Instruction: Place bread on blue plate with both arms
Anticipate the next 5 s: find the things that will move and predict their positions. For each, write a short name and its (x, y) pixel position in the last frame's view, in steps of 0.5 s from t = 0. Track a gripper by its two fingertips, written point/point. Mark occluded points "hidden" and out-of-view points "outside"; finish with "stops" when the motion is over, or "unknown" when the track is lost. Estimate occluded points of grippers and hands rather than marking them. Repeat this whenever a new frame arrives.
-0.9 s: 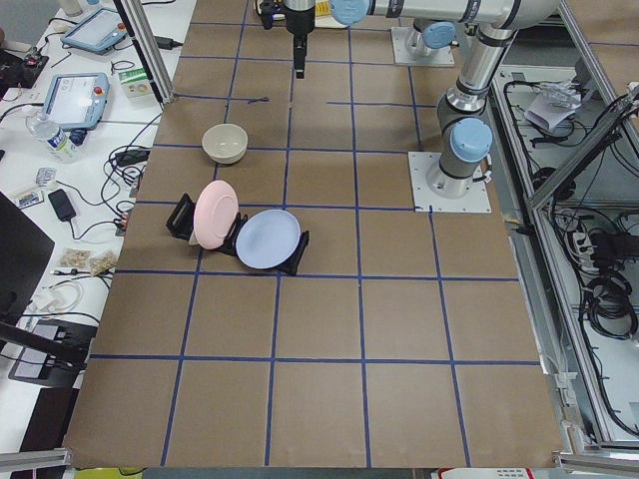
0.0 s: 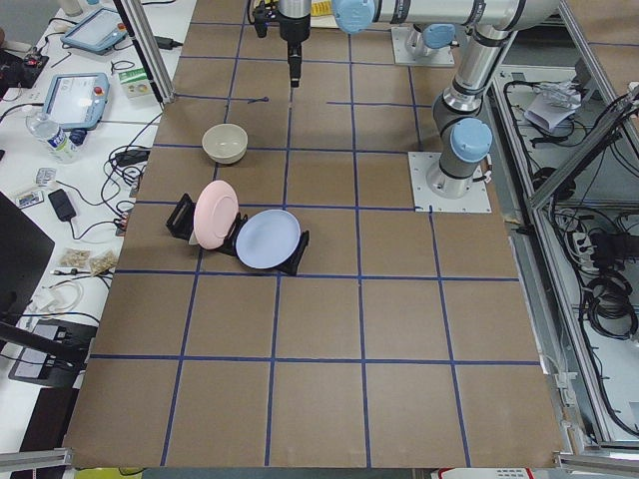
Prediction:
blue plate: (268, 238) (268, 238) (268, 238) (268, 238) (274, 235) (281, 232) (286, 226) (285, 183) (285, 144) (286, 119) (287, 94)
right gripper: (295, 87)/(295, 82) (289, 148)/(291, 143) (284, 210)/(287, 204) (280, 269)/(284, 263) (286, 268)/(289, 263) (292, 266)/(295, 262) (297, 262)/(300, 259) (294, 218)/(298, 215) (292, 175)/(296, 173) (294, 143)/(297, 141) (296, 110)/(299, 108)

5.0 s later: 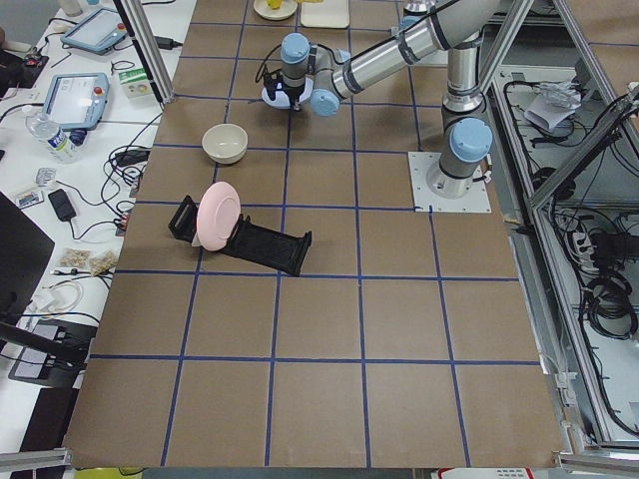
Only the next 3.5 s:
yellow ridged bread: hidden hidden hidden (294, 53) (292, 78) (291, 92) stops
left gripper: outside outside outside (291, 56)/(292, 49) (288, 81)/(290, 74) (287, 94)/(289, 87) outside outside
right gripper: (296, 110)/(299, 108) (298, 100)/(300, 97) (300, 91)/(301, 87) (303, 82)/(303, 77) (307, 80)/(307, 75) stops

